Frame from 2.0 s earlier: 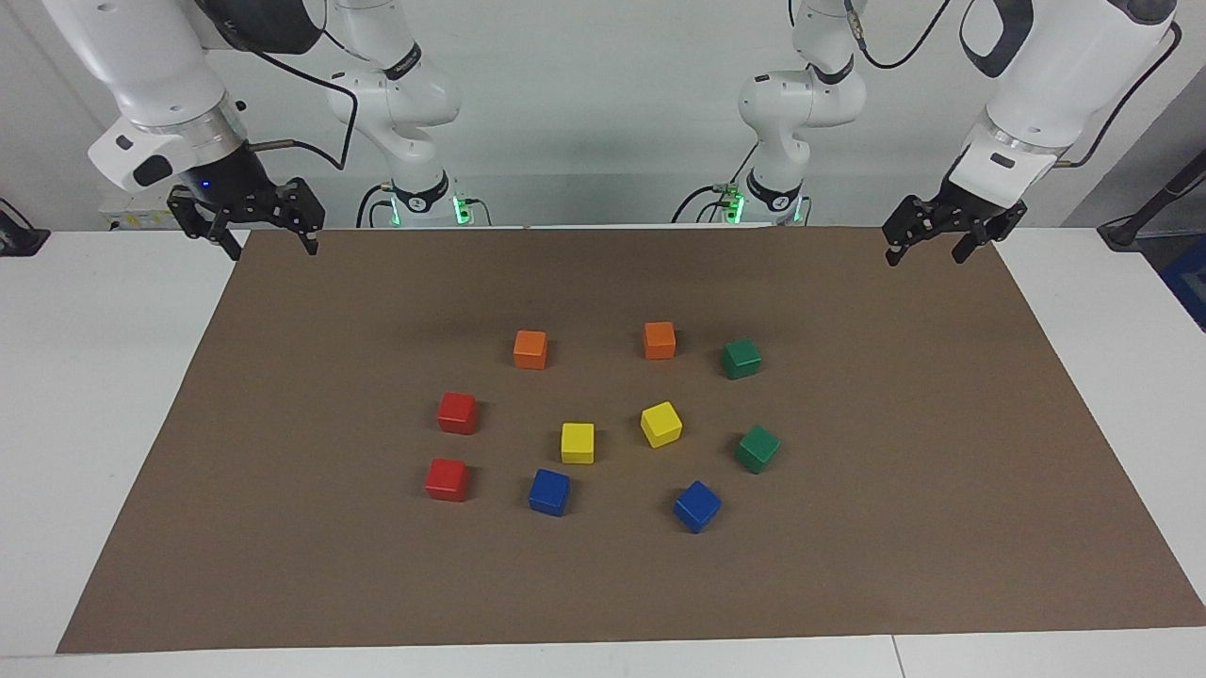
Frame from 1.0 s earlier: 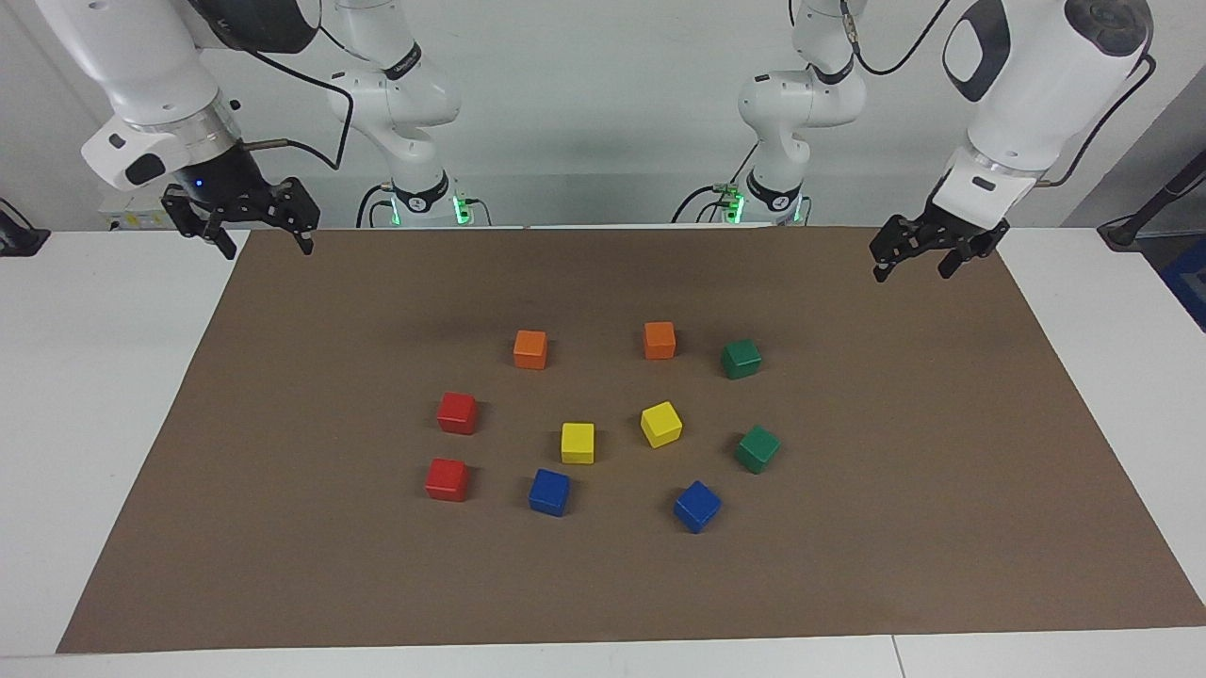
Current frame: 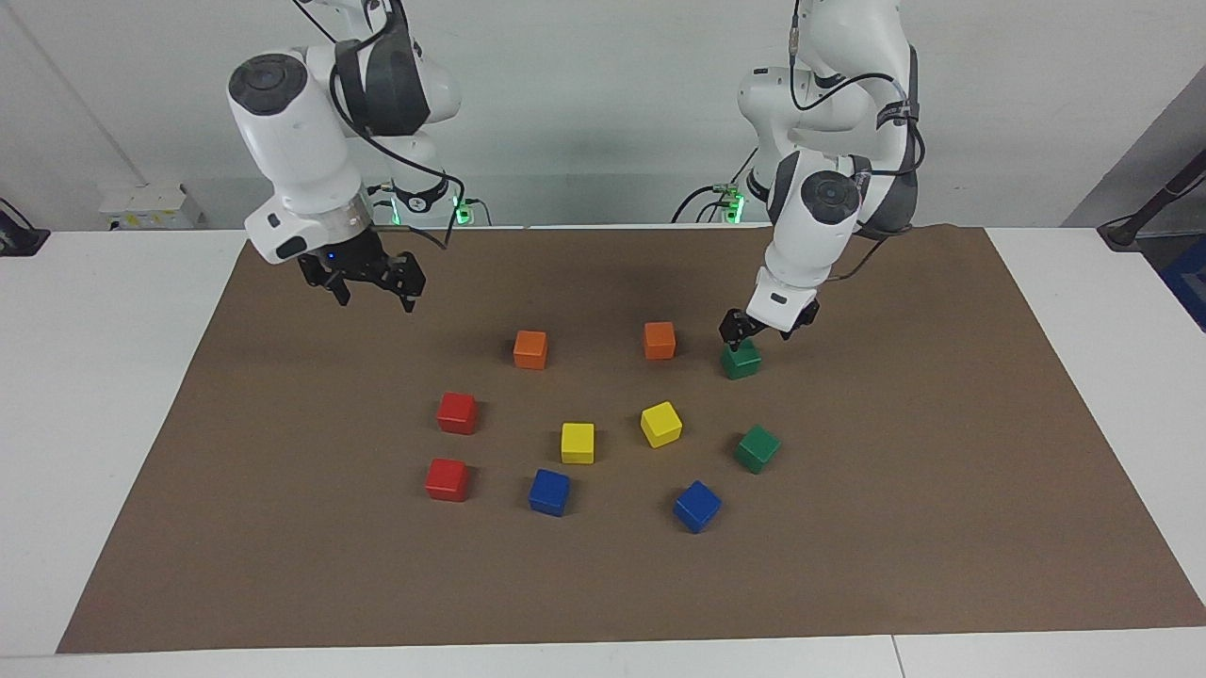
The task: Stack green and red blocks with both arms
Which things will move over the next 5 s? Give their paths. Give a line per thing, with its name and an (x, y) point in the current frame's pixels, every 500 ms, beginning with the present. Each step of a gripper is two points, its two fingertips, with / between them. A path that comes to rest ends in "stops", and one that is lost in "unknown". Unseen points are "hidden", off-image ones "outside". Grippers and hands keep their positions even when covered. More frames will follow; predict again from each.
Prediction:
red block: (458, 412) (458, 412) (458, 412) (458, 412) (458, 412) (458, 412) (431, 411) (374, 414) (366, 427) stops
green block: (741, 358) (741, 358) (741, 358) (741, 358) (749, 358) (829, 358) (853, 360) (879, 375) (887, 393) stops
robot's left gripper: (735, 348)/(782, 337) (732, 354)/(778, 342) (725, 360)/(769, 347) (721, 364)/(762, 351) (730, 363)/(756, 355) (815, 361)/(843, 358) (836, 361)/(864, 359) (863, 376)/(891, 373) (872, 394)/(900, 392) (870, 397)/(918, 392) (828, 419)/(872, 397)
robot's right gripper: (348, 302)/(408, 309) (401, 372)/(454, 385) (419, 397)/(468, 413) (433, 404)/(482, 418) (435, 406)/(482, 420) (445, 412)/(472, 420) (421, 412)/(450, 416) (357, 414)/(388, 415) (351, 430)/(382, 430) (345, 429)/(388, 431) (359, 404)/(416, 411)

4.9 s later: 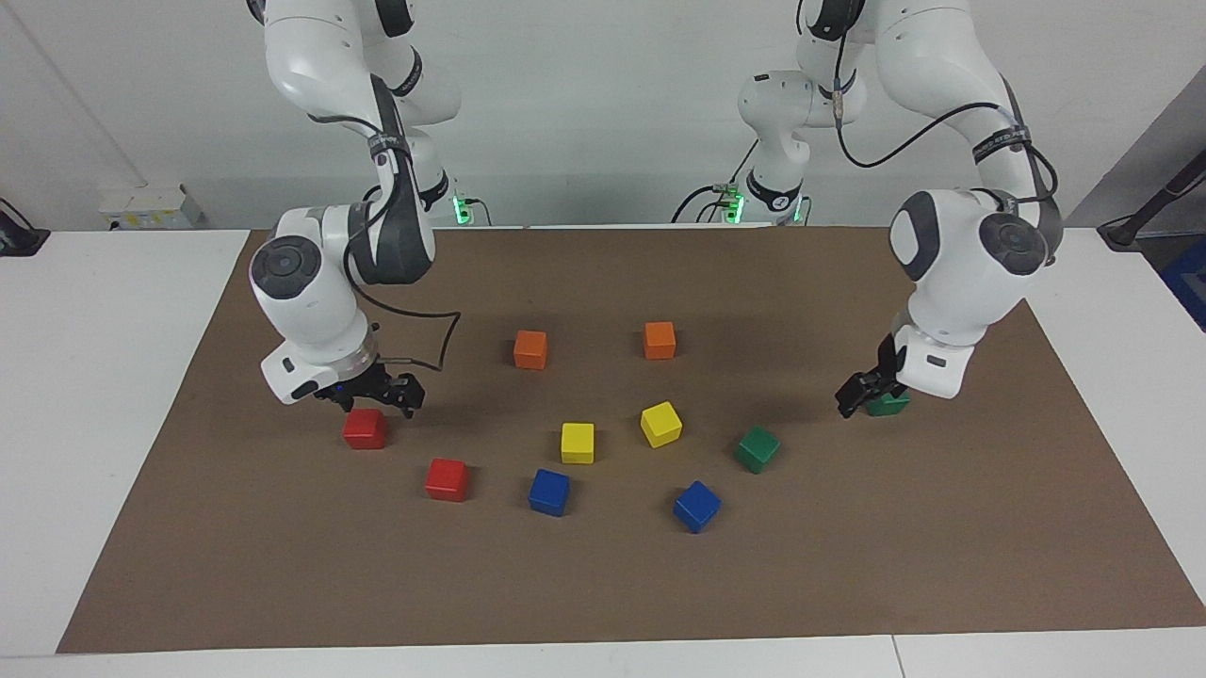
red block: (447, 478) (447, 478) (447, 478) (447, 478) (446, 478) (442, 476) (434, 469) (365, 421) (355, 412) stops
green block: (757, 448) (757, 448) (757, 448) (757, 449) (761, 447) (802, 421) (910, 369) (907, 379) stops
robot's left gripper: (846, 413)/(891, 394) (765, 453)/(804, 422) (761, 473)/(797, 443) (752, 474)/(786, 443) (752, 468)/(774, 449) (790, 432)/(817, 418) (896, 378)/(928, 375) (890, 392)/(921, 391) stops
robot's right gripper: (352, 407)/(408, 413) (407, 424)/(464, 435) (407, 462)/(464, 473) (412, 480)/(469, 488) (416, 485)/(471, 492) (427, 489)/(460, 493) (419, 479)/(451, 483) (351, 436)/(386, 436) (344, 423)/(377, 422) stops

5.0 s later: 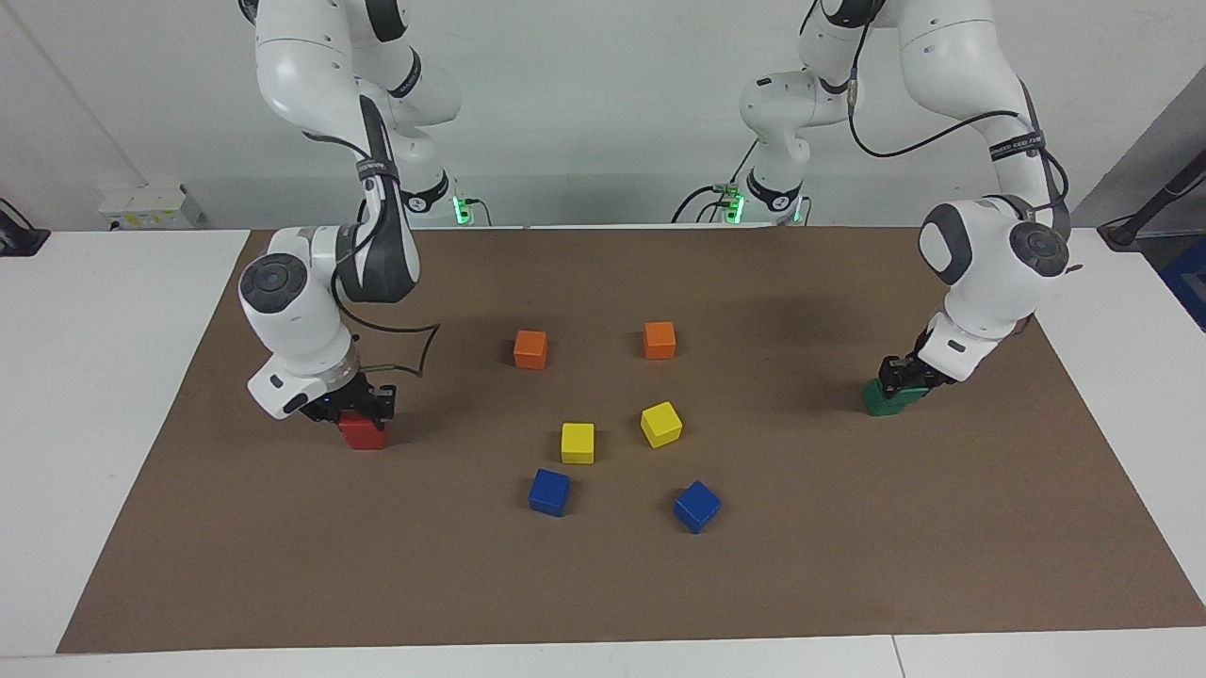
robot's left gripper: (891, 394)/(920, 392) (880, 393)/(930, 389) (899, 357)/(952, 353) (914, 282)/(970, 278) (907, 265)/(966, 263) (905, 285)/(966, 285) (908, 265)/(967, 264) (909, 269)/(969, 268) (910, 267)/(970, 266) (912, 262)/(974, 261) (898, 263)/(959, 261)
robot's right gripper: (346, 427)/(378, 426) (346, 427)/(379, 426) (342, 427)/(383, 426) (334, 423)/(390, 422) (300, 378)/(364, 378) (278, 311)/(345, 311) (275, 263)/(342, 264) (271, 259)/(337, 261) (255, 265)/(324, 267) (250, 262)/(320, 265) (253, 255)/(322, 257)

